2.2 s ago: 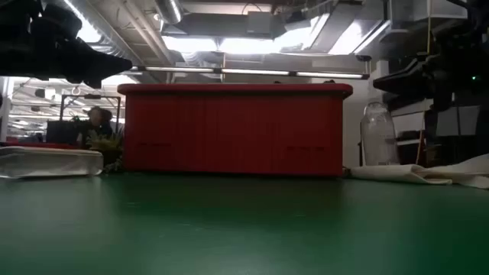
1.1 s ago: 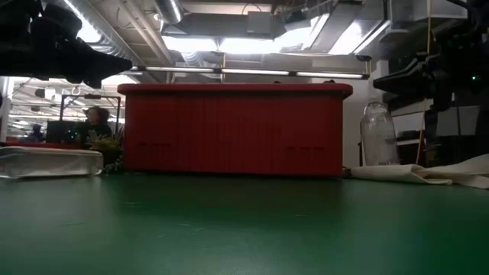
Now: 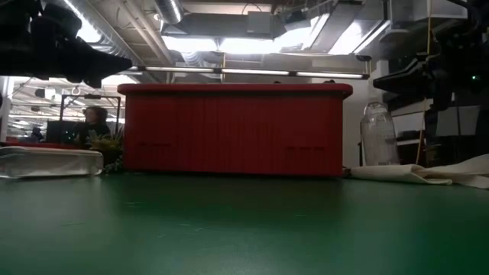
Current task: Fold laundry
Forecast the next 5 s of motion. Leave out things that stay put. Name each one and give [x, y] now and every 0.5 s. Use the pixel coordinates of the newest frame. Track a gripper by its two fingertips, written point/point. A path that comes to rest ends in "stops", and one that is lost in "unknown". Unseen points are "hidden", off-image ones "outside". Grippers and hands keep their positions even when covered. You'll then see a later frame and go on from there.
left gripper: [131, 65]/[131, 61] [128, 33]/[128, 29] [128, 26]/[124, 15] [141, 17]/[141, 2] [173, 6]/[171, 0] [205, 13]/[193, 6] [216, 49]/[201, 45] [214, 87]/[199, 86] [209, 112]/[193, 110] [202, 122]/[193, 121] [207, 119]/[203, 118]
right gripper: [374, 85]/[374, 81] [374, 76]/[374, 72] [374, 75]/[374, 71] [374, 74]/[374, 70] [374, 74]/[374, 70] [374, 74]/[374, 70] [374, 75]/[374, 72] [373, 79]/[373, 75] [373, 82]/[373, 78] stops

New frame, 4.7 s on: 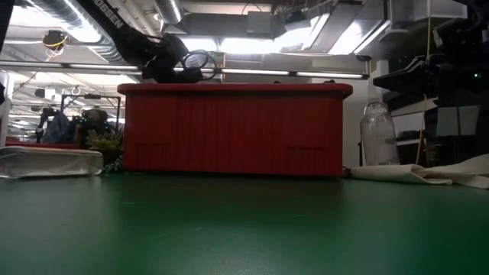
dark denim jeans with white label: hidden hidden [256, 98] [264, 90] stops
left gripper: [199, 125]/[195, 124] [213, 115]/[208, 114] [224, 66]/[220, 64] [246, 6]/[243, 3] [249, 2]/[246, 0] [248, 4]/[245, 1] stops
right gripper: [373, 83]/[373, 79] [373, 83]/[373, 79] [374, 72]/[374, 68] [375, 60]/[375, 56] [377, 22]/[377, 18] [338, 40]/[341, 37] [325, 53]/[335, 50] [317, 68]/[331, 66] [318, 82]/[331, 81] [321, 87]/[330, 87] [324, 93]/[329, 92]

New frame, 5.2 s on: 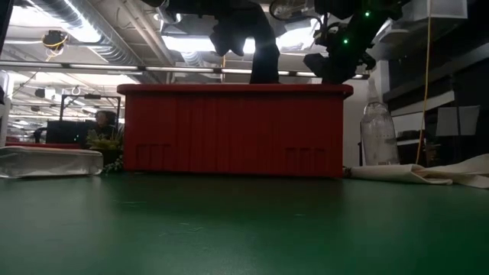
dark denim jeans with white label: [266, 89] [272, 86] [279, 75] [289, 57] [291, 40] [300, 27] [313, 27] [313, 44] [313, 53] [299, 65] [283, 82]
dark blue denim garment: hidden hidden hidden hidden [241, 78] [241, 63] [241, 61] [243, 76] [244, 82] hidden [246, 84]
right gripper: [325, 95]/[329, 95] [322, 66]/[327, 65] [328, 22]/[333, 21] outside outside outside outside outside outside outside outside

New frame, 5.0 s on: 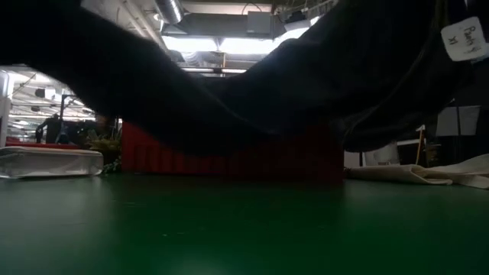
dark denim jeans with white label: [283, 82] [279, 95] [275, 108] [275, 108] [275, 108] [268, 106] [266, 107] [275, 119] stops
left gripper: outside outside [83, 98]/[92, 86] [83, 97]/[89, 90] [78, 124]/[84, 122] [51, 113]/[55, 112] [20, 107]/[25, 107] [64, 122]/[70, 119] [61, 157]/[75, 153] [65, 163]/[71, 162] [67, 131]/[72, 131]

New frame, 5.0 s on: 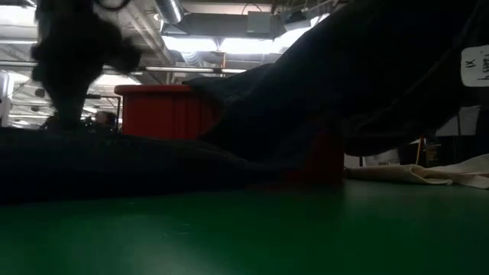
dark denim jeans with white label: [275, 119] [266, 93] [257, 91] [250, 103] [242, 116] [237, 125] [237, 147] stops
left gripper: [67, 131]/[72, 131] [120, 47]/[124, 46] [106, 17]/[110, 16] [95, 11]/[100, 10] [90, 7]/[95, 6] [87, 5]/[92, 5] [138, 21]/[141, 9] [207, 30]/[217, 23] [259, 56]/[270, 54] [272, 83]/[283, 76] [270, 86]/[276, 82]
right gripper: outside outside outside outside outside outside outside outside [390, 19]/[402, 24] [380, 24]/[398, 26] [380, 24]/[396, 27]

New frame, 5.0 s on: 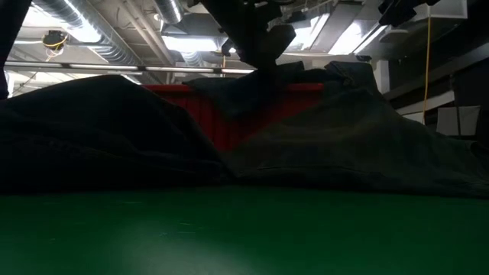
dark blue denim garment: [246, 89] [246, 86] [244, 87] [243, 89] [241, 85] [238, 82] stops
left gripper: [270, 86]/[276, 82] [270, 60]/[274, 57] [264, 74]/[270, 71] [258, 89]/[265, 86] [255, 84]/[261, 81] [251, 79]/[256, 77] [249, 72]/[254, 69] [249, 63]/[253, 60] [242, 65]/[246, 62] [229, 76]/[234, 73] [205, 97]/[211, 92]

